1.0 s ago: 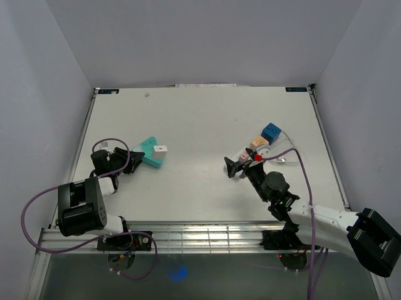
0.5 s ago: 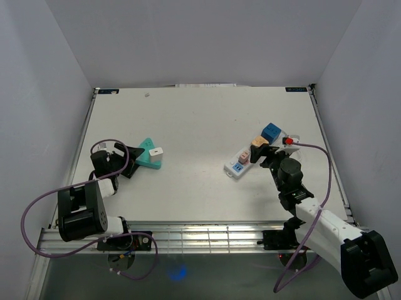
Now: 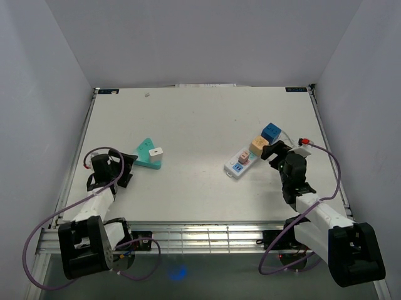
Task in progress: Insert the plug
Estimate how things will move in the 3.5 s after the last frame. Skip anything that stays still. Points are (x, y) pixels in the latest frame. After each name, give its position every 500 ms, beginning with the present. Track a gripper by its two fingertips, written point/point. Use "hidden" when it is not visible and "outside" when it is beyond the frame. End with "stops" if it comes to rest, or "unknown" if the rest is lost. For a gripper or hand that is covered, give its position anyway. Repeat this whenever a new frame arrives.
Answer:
white power strip with colored adapters: (252, 152) (252, 152) (249, 151) (218, 155) stops
robot's left gripper: (130, 174)/(136, 157) (123, 156)/(129, 140) (136, 158)/(143, 144) (137, 156)/(145, 143) (150, 153)/(161, 145) (176, 160)/(192, 155) (173, 152)/(189, 148) (172, 151)/(188, 148)
robot's right gripper: (265, 146)/(280, 154) (280, 138)/(292, 151) (271, 136)/(281, 149) (232, 137)/(244, 145) (247, 126)/(262, 132) (252, 146)/(268, 147) stops

